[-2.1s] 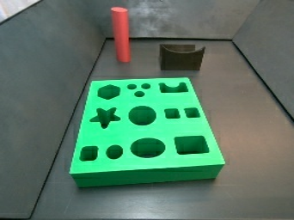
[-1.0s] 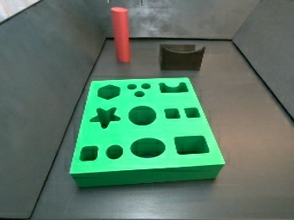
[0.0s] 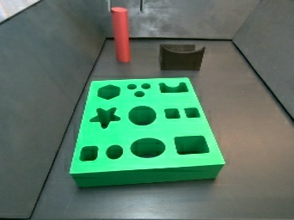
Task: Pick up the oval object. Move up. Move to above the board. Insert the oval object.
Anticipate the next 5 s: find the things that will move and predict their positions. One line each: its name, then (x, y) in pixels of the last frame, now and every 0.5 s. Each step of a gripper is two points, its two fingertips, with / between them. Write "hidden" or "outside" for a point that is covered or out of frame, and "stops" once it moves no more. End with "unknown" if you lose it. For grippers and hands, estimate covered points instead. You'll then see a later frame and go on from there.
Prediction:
red oval peg: (121, 35) (122, 35) (123, 34) (123, 34) (123, 34) (123, 25) (119, 9) (115, 0) hidden (118, 0) (124, 2)
gripper: (141, 13)/(113, 12) (140, 15)/(113, 15) (139, 20)/(111, 21) (131, 21)/(119, 21) (131, 21)/(118, 21) (131, 10)/(118, 11) outside outside outside outside outside

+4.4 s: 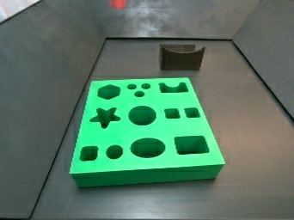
red oval peg: (117, 0) (123, 2) (129, 4) (135, 6) (136, 5) (136, 3) (136, 2) (134, 2) (135, 3) (137, 11) (136, 19)

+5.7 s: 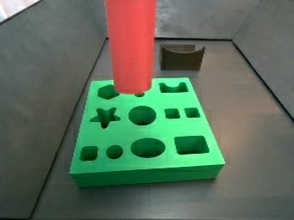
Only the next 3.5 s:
red oval peg: (131, 32) (129, 48) (135, 69) (144, 87) (149, 94) (152, 97) (154, 100) (157, 105)
gripper: outside (121, 16)/(121, 7) (128, 48)/(126, 35) (139, 69)/(136, 55) (155, 74)/(150, 60) (154, 78)/(149, 64) (150, 81)/(147, 68) (158, 88)/(154, 74)

